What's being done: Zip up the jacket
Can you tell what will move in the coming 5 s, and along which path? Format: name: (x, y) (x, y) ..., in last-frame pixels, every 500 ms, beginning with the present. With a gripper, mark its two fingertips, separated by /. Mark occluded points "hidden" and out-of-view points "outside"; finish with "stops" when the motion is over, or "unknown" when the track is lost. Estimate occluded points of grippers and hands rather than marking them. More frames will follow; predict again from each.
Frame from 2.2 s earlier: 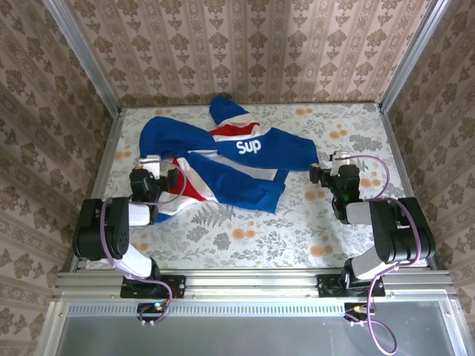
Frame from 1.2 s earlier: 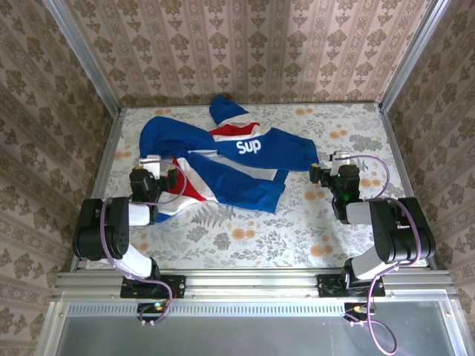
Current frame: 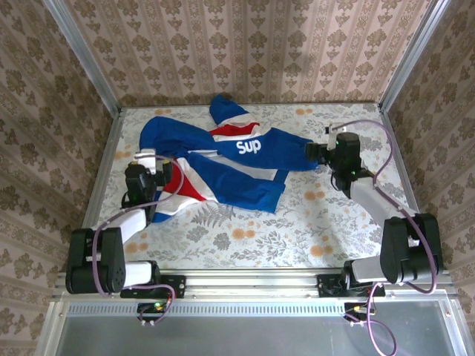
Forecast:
robot's left gripper: (142, 162)/(165, 161) (189, 160)/(210, 164) (194, 178)/(209, 176) (210, 158)/(222, 158) (203, 163)/(215, 162) (221, 216)/(227, 216) (207, 212)/(213, 211) (216, 210)/(225, 211) (216, 222)/(229, 224) (217, 221)/(217, 221) (221, 218)/(221, 218)
robot's right gripper: (311, 144)/(334, 143) (288, 140)/(296, 140) (280, 166)/(286, 167) (261, 200)/(268, 201) (251, 179)/(260, 179) (246, 175)/(253, 176) (265, 171)/(272, 173) (256, 189)/(264, 190) (259, 211)/(267, 212) (256, 208)/(263, 209) (257, 207)/(262, 208)

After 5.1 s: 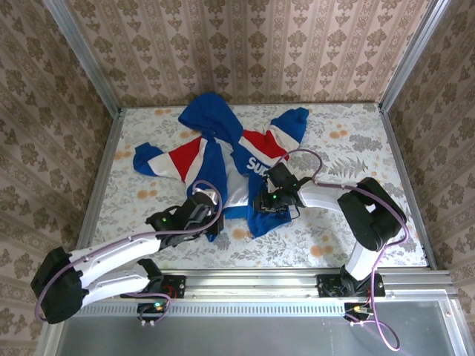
robot's left gripper: (221, 219)/(221, 219) (221, 221)/(222, 221) (223, 219)/(239, 223) (220, 223)/(220, 223) (235, 219)/(235, 219) (230, 237)/(231, 237) (211, 241)/(220, 240) (205, 243)/(212, 242) (204, 242)/(215, 240) (228, 237)/(241, 237) (231, 237)/(231, 237)
robot's right gripper: (257, 207)/(262, 208) (257, 207)/(262, 208) (257, 207)/(262, 208) (258, 208)/(263, 208) (262, 211)/(267, 211) (270, 213)/(279, 213) (260, 220)/(269, 220) (235, 228)/(244, 228) (228, 227)/(236, 228) (245, 217)/(253, 218) (242, 219)/(251, 221)

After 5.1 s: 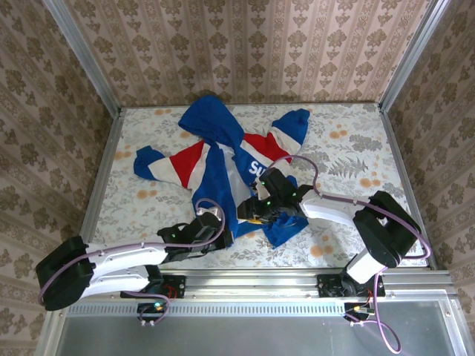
robot's left gripper: (231, 236)/(231, 236) (231, 229)/(231, 229) (229, 229)/(232, 227) (226, 218)/(234, 216) (241, 225)/(249, 225) (247, 224)/(252, 224) (244, 226)/(244, 226) (233, 225)/(233, 225) (232, 230)/(232, 230) (232, 231)/(232, 231) (245, 228)/(245, 228)
robot's right gripper: (238, 217)/(248, 220) (231, 215)/(241, 219) (234, 216)/(234, 216) (245, 214)/(245, 214) (251, 212)/(251, 212) (248, 211)/(248, 211) (247, 207)/(255, 210) (282, 225)/(293, 223) (278, 242)/(288, 237) (277, 241)/(282, 238) (272, 234)/(272, 234)

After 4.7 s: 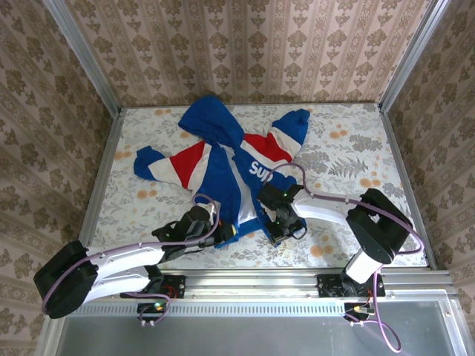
robot's left gripper: (234, 230)/(234, 230) (250, 227)/(251, 227) (256, 229)/(256, 229) (256, 229)/(256, 229) (253, 226)/(253, 226) (231, 206)/(231, 206) (230, 211)/(230, 211) (244, 216)/(244, 216) (227, 208)/(227, 208) (221, 198)/(221, 198) (235, 203)/(235, 203)
robot's right gripper: (278, 240)/(278, 240) (266, 234)/(266, 234) (260, 243)/(265, 241) (263, 242)/(268, 241) (264, 238)/(264, 238) (249, 214)/(249, 214) (245, 206)/(245, 206) (243, 203)/(243, 203) (244, 196)/(244, 196) stops

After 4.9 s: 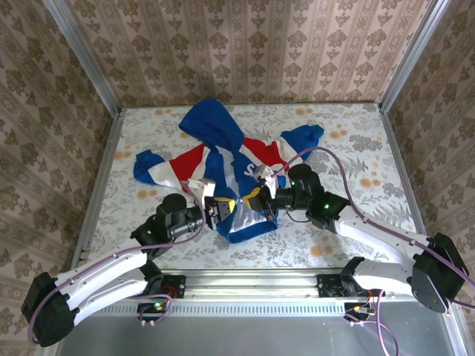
robot's left gripper: (233, 202)/(233, 202) (237, 208)/(237, 208) (227, 200)/(227, 200) (227, 199)/(227, 199) (225, 198)/(226, 198) (226, 199)/(226, 199) (228, 201)/(228, 201) (230, 202)/(231, 203) (230, 210)/(234, 214) (224, 213)/(230, 216) (235, 212)/(238, 214)
robot's right gripper: (244, 199)/(244, 199) (245, 190)/(245, 190) (243, 194)/(243, 194) (238, 196)/(238, 196) (238, 197)/(238, 197) (238, 198)/(238, 198) (238, 197)/(238, 197) (238, 197)/(238, 197) (243, 208)/(243, 208) stops

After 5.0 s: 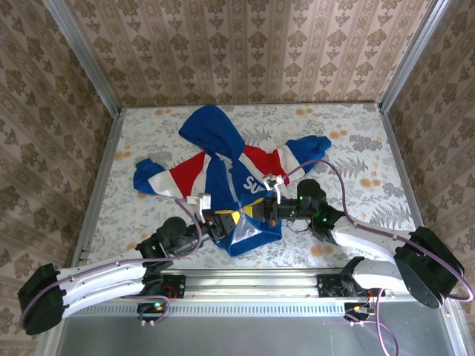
robot's left gripper: (235, 212)/(238, 213) (236, 212)/(236, 212) (234, 218)/(234, 218) (236, 220)/(236, 220) (243, 217)/(243, 217) (243, 217)/(243, 217) (241, 216)/(241, 216) (240, 216)/(240, 216) (240, 222)/(240, 222) (238, 226)/(238, 226) (236, 228)/(236, 228)
robot's right gripper: (245, 209)/(245, 209) (244, 209)/(244, 209) (240, 215)/(243, 212) (251, 216)/(254, 213) (253, 229)/(258, 225) (245, 232)/(250, 227) (246, 223)/(248, 221) (249, 222)/(249, 222) (250, 226)/(251, 225) (251, 229)/(251, 229) (252, 230)/(252, 230)

